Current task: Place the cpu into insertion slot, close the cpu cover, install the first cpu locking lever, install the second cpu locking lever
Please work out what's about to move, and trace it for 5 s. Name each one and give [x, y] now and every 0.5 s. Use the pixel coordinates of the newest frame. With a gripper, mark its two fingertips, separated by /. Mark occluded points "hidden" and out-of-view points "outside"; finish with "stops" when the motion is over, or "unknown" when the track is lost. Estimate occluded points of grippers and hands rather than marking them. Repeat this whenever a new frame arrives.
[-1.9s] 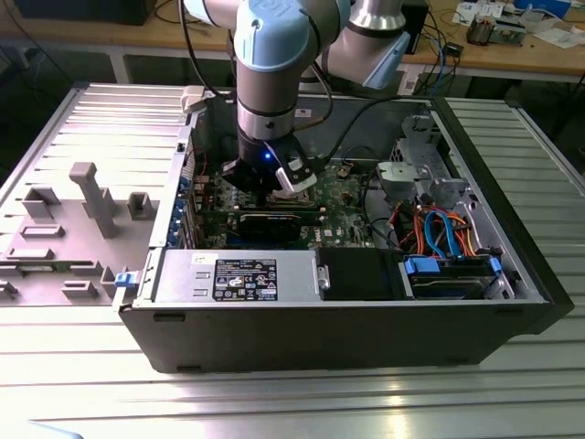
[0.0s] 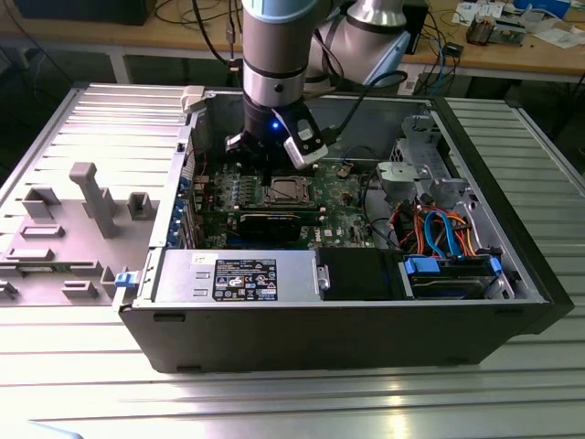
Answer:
gripper: [266, 182]/[266, 182] [272, 182]/[271, 182] [275, 179]/[274, 179] [277, 184]/[277, 184] [277, 190]/[277, 190] [276, 193]/[275, 193] stops

